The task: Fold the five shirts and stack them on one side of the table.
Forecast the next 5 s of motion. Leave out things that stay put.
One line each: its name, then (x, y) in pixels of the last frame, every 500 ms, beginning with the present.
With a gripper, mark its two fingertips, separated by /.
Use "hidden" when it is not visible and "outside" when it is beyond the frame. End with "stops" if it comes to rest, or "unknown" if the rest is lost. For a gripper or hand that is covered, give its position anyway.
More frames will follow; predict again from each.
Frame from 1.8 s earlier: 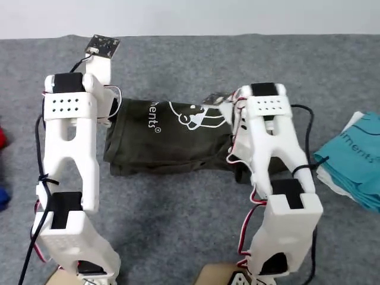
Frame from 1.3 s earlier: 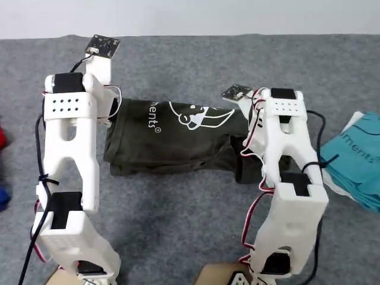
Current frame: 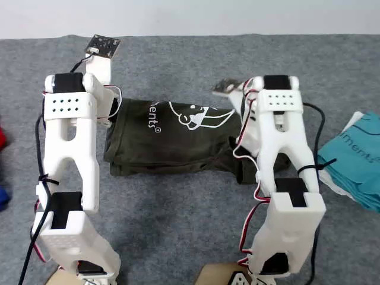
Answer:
right gripper: (263, 167)/(268, 164) (258, 178)/(263, 176) (260, 178)/(266, 175) (266, 165)/(271, 162) (265, 165)/(270, 162) (259, 172)/(264, 169) (259, 171)/(265, 168) (266, 156)/(271, 153) (272, 141)/(278, 138) (274, 132)/(279, 129) (273, 125)/(279, 122)

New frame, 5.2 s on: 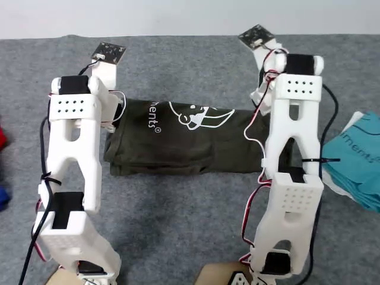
left gripper: (101, 136)/(106, 137) (96, 135)/(101, 136) (68, 139)/(73, 139) (26, 148)/(31, 147) outside outside outside outside outside outside outside
right gripper: (273, 122)/(279, 119) (267, 132)/(272, 129) (260, 139)/(266, 136) (237, 148)/(243, 145) (174, 142)/(183, 139) (142, 151)/(156, 144) (131, 162)/(144, 152) (121, 160)/(139, 148) (115, 149)/(134, 138) (118, 156)/(128, 150) (126, 154)/(130, 151)

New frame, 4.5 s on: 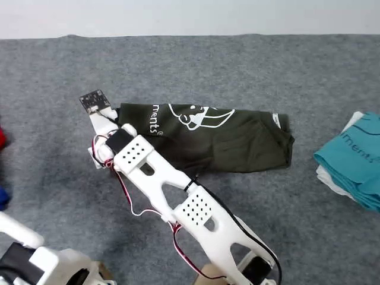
dark green printed shirt: (198, 140) (198, 141) (199, 141) (208, 137) (220, 129) (228, 131) (235, 135) (240, 138) (239, 142) stops
right gripper: (118, 156)/(128, 150) (126, 154)/(130, 151) (139, 147)/(143, 145) (168, 130)/(172, 128) (208, 106)/(212, 105) (234, 110)/(238, 110) (256, 122)/(260, 123) (275, 133)/(280, 133) (280, 136)/(288, 137) (283, 134)/(290, 135) (275, 145)/(280, 145)

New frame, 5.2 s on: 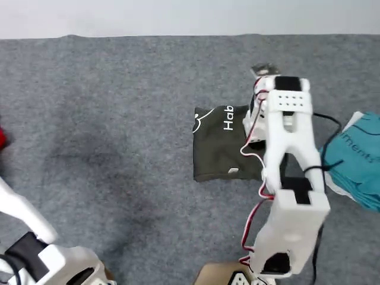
dark green printed shirt: (239, 142) (245, 142) (245, 143) (247, 140) (247, 140) (247, 140) (247, 140) (246, 139) (243, 137) (245, 115) (245, 111)
right gripper: (268, 153)/(274, 153) (281, 157)/(286, 157) (275, 144)/(280, 143) (261, 127)/(266, 125) (260, 114)/(268, 112) (272, 127)/(281, 126) (277, 140)/(292, 140) (275, 148)/(291, 148) (278, 145)/(284, 145) (281, 119)/(286, 116) (279, 107)/(288, 105)

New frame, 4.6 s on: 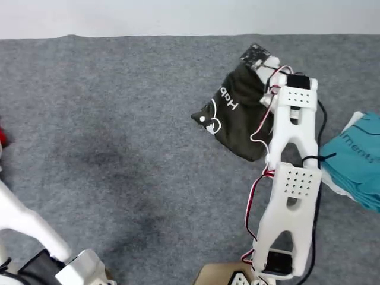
dark green printed shirt: (246, 111) (245, 112) (245, 112) (245, 112) (245, 112) (245, 111) (245, 110) (246, 108) (254, 108) (288, 103) (320, 100)
left gripper: outside outside outside outside (2, 183)/(6, 181) (2, 183)/(6, 181) (2, 183)/(6, 181) (2, 183)/(6, 181) (2, 183)/(6, 181) (2, 183)/(6, 181) (10, 178)/(14, 176)
right gripper: (281, 113)/(286, 110) (279, 106)/(288, 103) (276, 98)/(290, 96) (266, 99)/(282, 101) (250, 105)/(268, 114) (244, 109)/(260, 119) (244, 111)/(256, 119) (251, 115)/(256, 119) (264, 114)/(268, 116) (299, 101)/(304, 103) (330, 100)/(334, 103)

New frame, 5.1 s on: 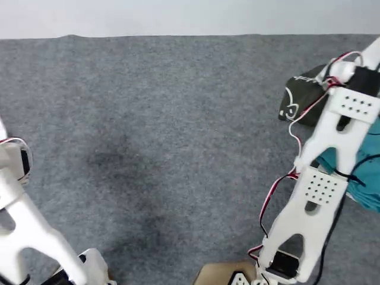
dark green printed shirt: (325, 100) (357, 113) (362, 133) (360, 156) (365, 162) (363, 163) (363, 163) (363, 162) (364, 162) (368, 158) (369, 157)
right gripper: (336, 100)/(340, 104) (368, 117)/(371, 121) (376, 141)/(379, 145) outside outside outside outside outside outside outside outside

